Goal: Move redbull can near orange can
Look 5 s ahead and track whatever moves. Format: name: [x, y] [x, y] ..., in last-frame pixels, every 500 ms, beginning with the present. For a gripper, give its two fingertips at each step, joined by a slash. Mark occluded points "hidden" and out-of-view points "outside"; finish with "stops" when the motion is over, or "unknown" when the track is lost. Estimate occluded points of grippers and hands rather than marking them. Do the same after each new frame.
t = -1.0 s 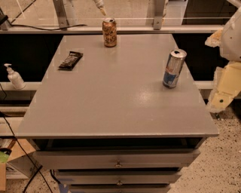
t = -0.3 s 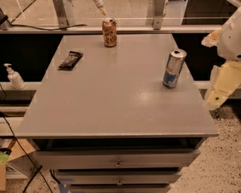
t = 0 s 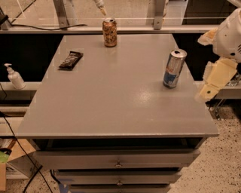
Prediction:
blue and silver Red Bull can: [174, 69] [174, 69] [174, 69] [174, 69] [174, 69] [174, 69] [174, 69] [177, 62] [176, 48] [173, 48] [159, 44]
robot gripper with yellow fingers: [197, 99]/[198, 41] [194, 90]/[201, 36] [188, 89]/[199, 39] [180, 88]/[194, 44] [172, 84]/[186, 49] [164, 81]/[178, 53] [160, 73]/[170, 59] [160, 61]/[169, 53] [161, 45]/[168, 38] [158, 45]/[165, 38] [146, 40]/[153, 33]

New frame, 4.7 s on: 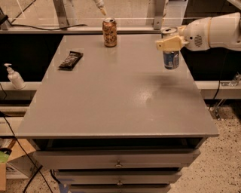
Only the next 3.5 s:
blue and silver Red Bull can: [170, 48] [154, 42] [138, 38] [125, 34] [120, 34] [119, 35] [121, 36] [123, 36]
robot gripper with yellow fingers: [156, 44]/[163, 37] [140, 37]/[148, 31] [125, 32]/[132, 27] [112, 30]/[120, 24] [108, 29]/[115, 24] [107, 29]/[115, 24] [110, 29]/[117, 25] [112, 30]/[119, 26]

